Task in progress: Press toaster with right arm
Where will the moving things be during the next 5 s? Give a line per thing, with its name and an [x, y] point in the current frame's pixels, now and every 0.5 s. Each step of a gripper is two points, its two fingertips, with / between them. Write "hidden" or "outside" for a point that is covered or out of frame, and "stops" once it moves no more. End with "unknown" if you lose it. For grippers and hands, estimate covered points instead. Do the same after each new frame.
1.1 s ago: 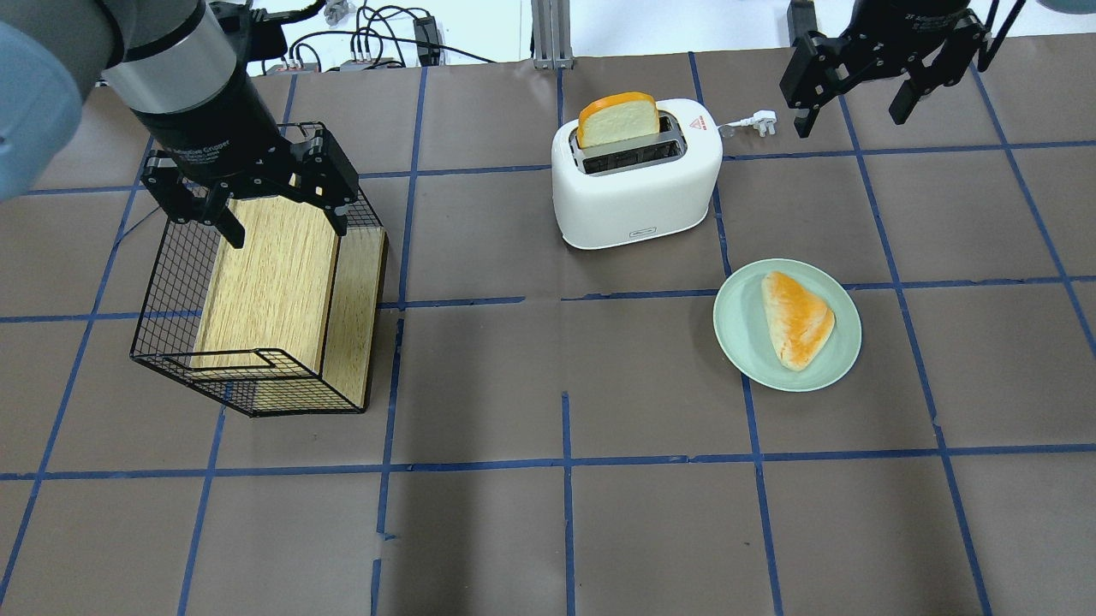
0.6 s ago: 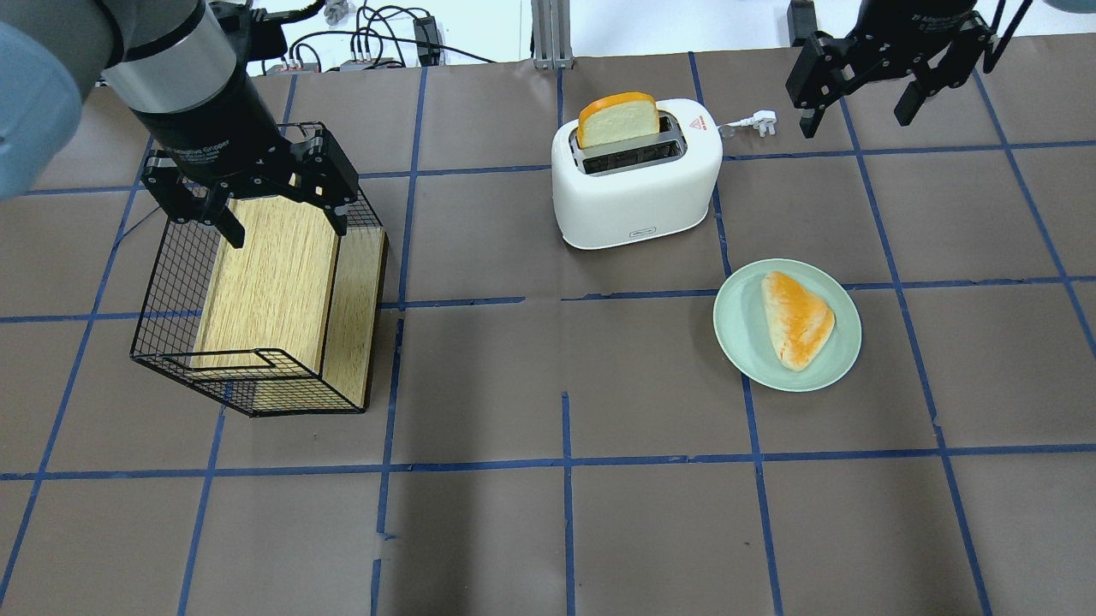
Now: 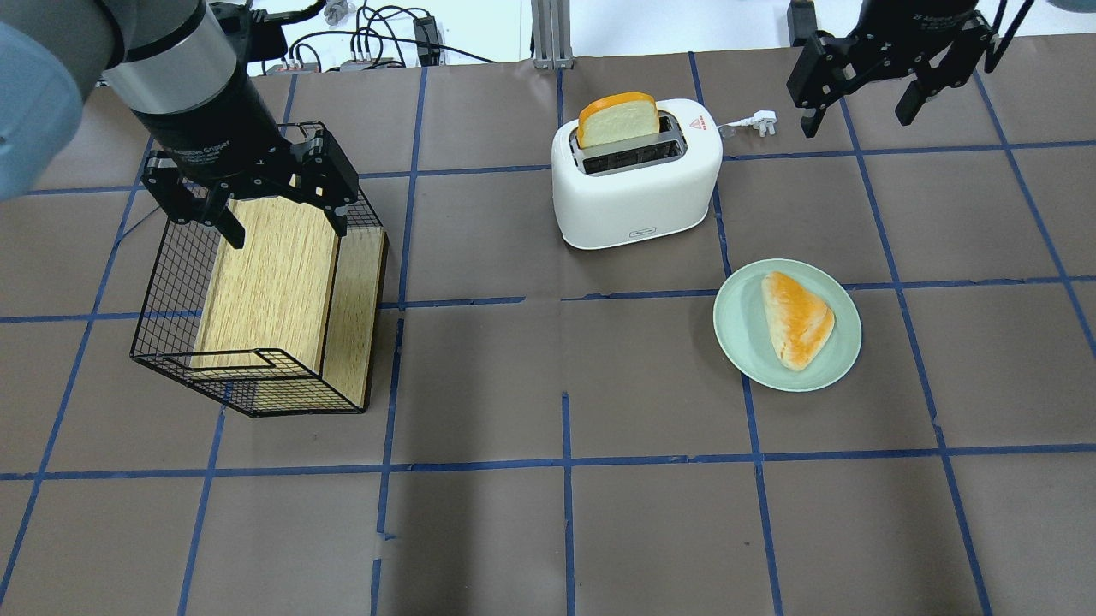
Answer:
right gripper: [808, 135]/[904, 123] [810, 135]/[904, 123] [810, 129]/[905, 116] [808, 121]/[904, 109] [809, 118]/[898, 107] [810, 109]/[880, 98] [809, 104]/[827, 100] [781, 107]/[787, 106] [746, 112]/[751, 112] [733, 121]/[738, 120] [725, 131]/[730, 130]

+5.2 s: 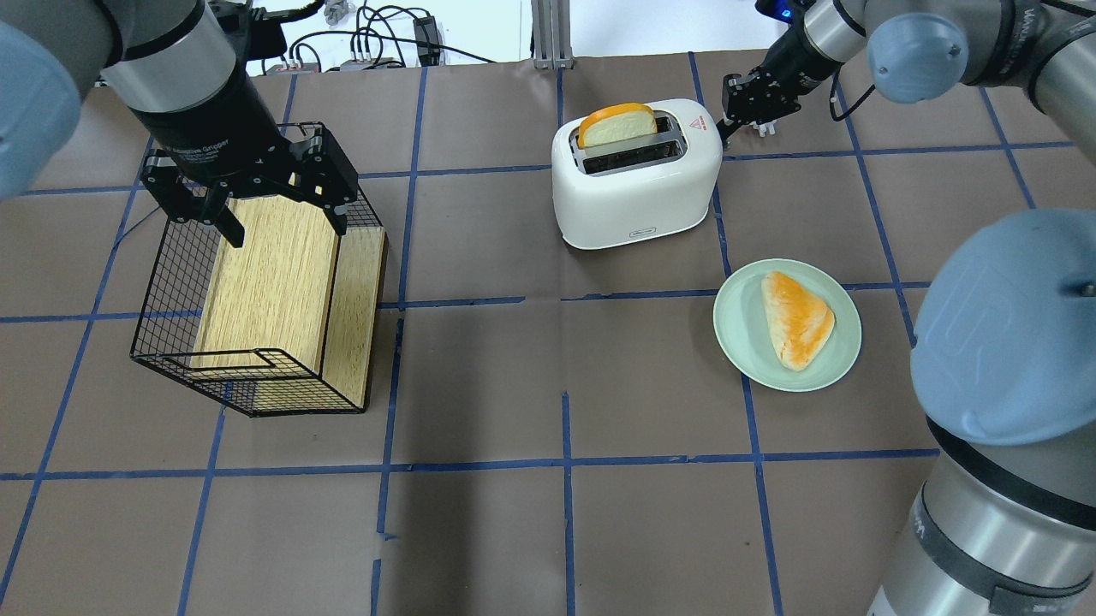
right gripper: [721, 135]/[726, 133] [721, 145]/[726, 141] [721, 151]/[726, 149] [724, 136]/[734, 137] [719, 102]/[770, 85] [721, 79]/[793, 59] [726, 82]/[810, 65] [733, 131]/[827, 116] [749, 190]/[847, 174] [757, 191]/[855, 174] [764, 192]/[861, 173]

